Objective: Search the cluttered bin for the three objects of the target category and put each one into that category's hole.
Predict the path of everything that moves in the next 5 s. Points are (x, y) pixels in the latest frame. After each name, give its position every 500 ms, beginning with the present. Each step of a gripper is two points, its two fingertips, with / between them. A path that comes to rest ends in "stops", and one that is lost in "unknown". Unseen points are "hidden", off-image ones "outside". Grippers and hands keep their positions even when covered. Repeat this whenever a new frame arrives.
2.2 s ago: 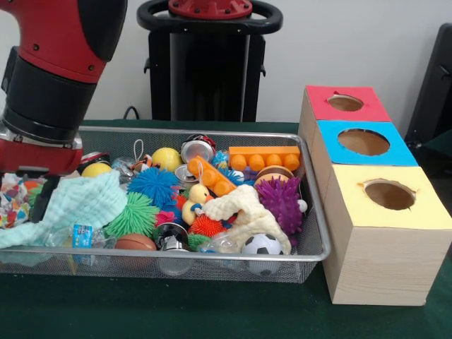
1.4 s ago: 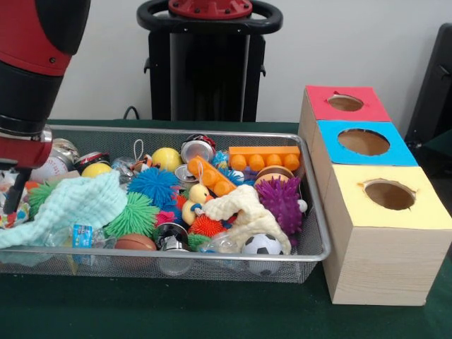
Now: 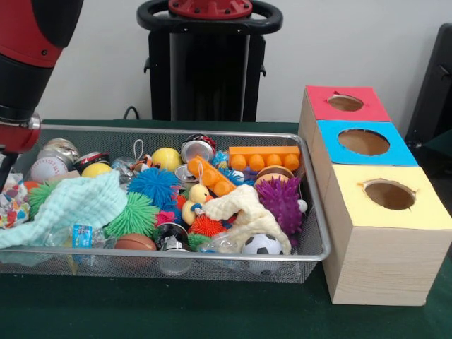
colorful crumpled paper: (7, 202) (7, 202) (7, 202) (7, 202) (7, 202) (7, 202) (7, 202) (8, 203) (10, 203) (13, 202) (16, 201)
gripper: outside outside outside outside outside outside (3, 196)/outside (5, 193)/outside (11, 191)/outside (14, 189)/outside (29, 185)/outside

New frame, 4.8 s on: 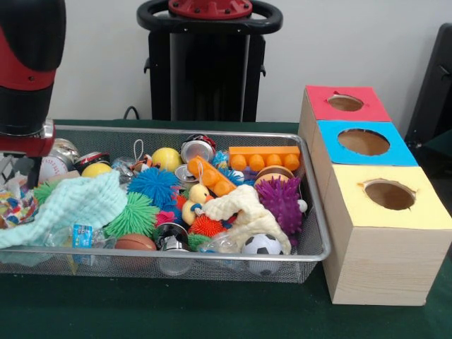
colorful crumpled paper: (14, 201) (20, 201) (15, 201) (10, 201) (9, 201) (8, 202) (9, 202) (11, 204) (13, 206) (14, 208) (16, 212)
gripper: (24, 186)/outside (40, 181)/(11, 181) (33, 178)/(4, 178) (25, 179)/outside (15, 189)/outside (13, 195)/outside (19, 198)/outside (22, 198)/outside (28, 201)/outside (19, 204)/(10, 204) (19, 206)/(19, 206)

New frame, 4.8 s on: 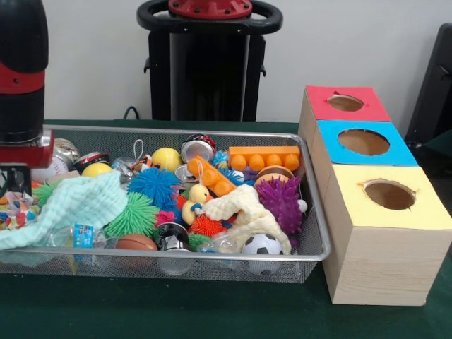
colorful crumpled paper: (16, 211) (18, 213) (21, 220) (23, 226) (33, 222) (59, 199) (97, 179) (142, 162) (191, 155) (238, 152) (275, 145)
mint green cloth: (66, 212) (68, 213) (68, 216) (64, 220) (61, 221) stops
gripper: (17, 205)/(17, 205) (20, 209)/(20, 209) (24, 219)/(24, 219) (25, 218)/(25, 218) (32, 203)/(32, 203) (55, 176)/(55, 176) (93, 159)/(93, 159) (135, 144)/(135, 144) (187, 136)/(187, 136) (234, 136)/(234, 136) (262, 128)/(262, 128)

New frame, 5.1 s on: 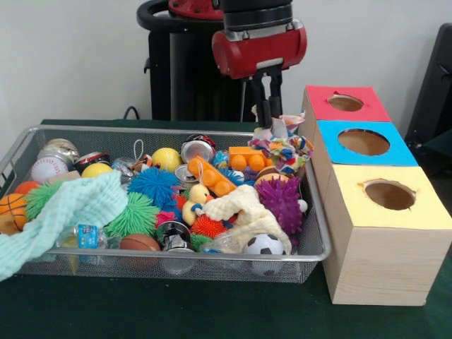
colorful crumpled paper: (282, 143) (306, 136) (334, 137) (354, 137) (357, 139) (364, 149) (374, 157) (375, 160) (371, 164) (374, 165) (378, 166)
gripper: (265, 127)/(265, 127) (289, 119)/(289, 119) (315, 121)/(315, 121) (339, 121)/(339, 121) (337, 125)/(337, 125) (345, 135)/(345, 135) (359, 142)/(359, 142) (360, 144)/(360, 144) (357, 148)/(357, 148) (363, 156)/(363, 156) (367, 156)/(367, 156)

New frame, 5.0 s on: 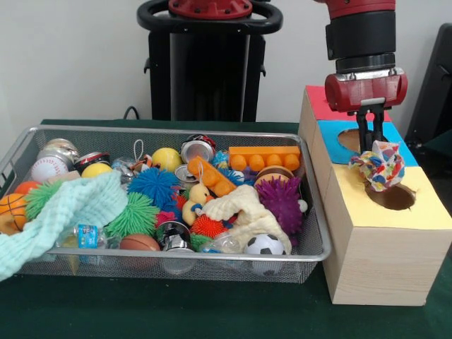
colorful crumpled paper: (379, 166) (383, 161) (384, 161) (383, 161) (389, 163) (398, 164) (410, 166) (395, 166) (372, 175) (369, 177) (398, 172)
gripper: (367, 156)/(367, 156) (374, 153)/(374, 153) (375, 151)/(375, 151) (371, 150)/(371, 150) (373, 151)/(373, 151) (379, 152)/(379, 152) (393, 154)/(393, 154) (381, 154)/(381, 154) (360, 160)/(360, 160) (353, 164)/(353, 164) (379, 158)/(379, 158)

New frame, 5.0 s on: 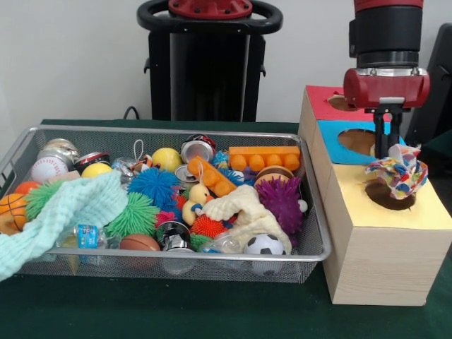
colorful crumpled paper: (398, 172) (400, 178) (391, 183) (387, 187) (388, 187) (390, 187) (391, 187) (391, 187) (392, 186) (390, 184) (388, 184)
gripper: (379, 158)/(379, 158) (393, 163)/(393, 163) (368, 178)/(368, 178) (353, 192)/(353, 192) (356, 195)/(356, 195) (359, 194)/(359, 194) (358, 196)/(358, 196) (359, 196)/(359, 196) (363, 191)/(363, 191) (358, 185)/(358, 185) (353, 189)/(353, 189)

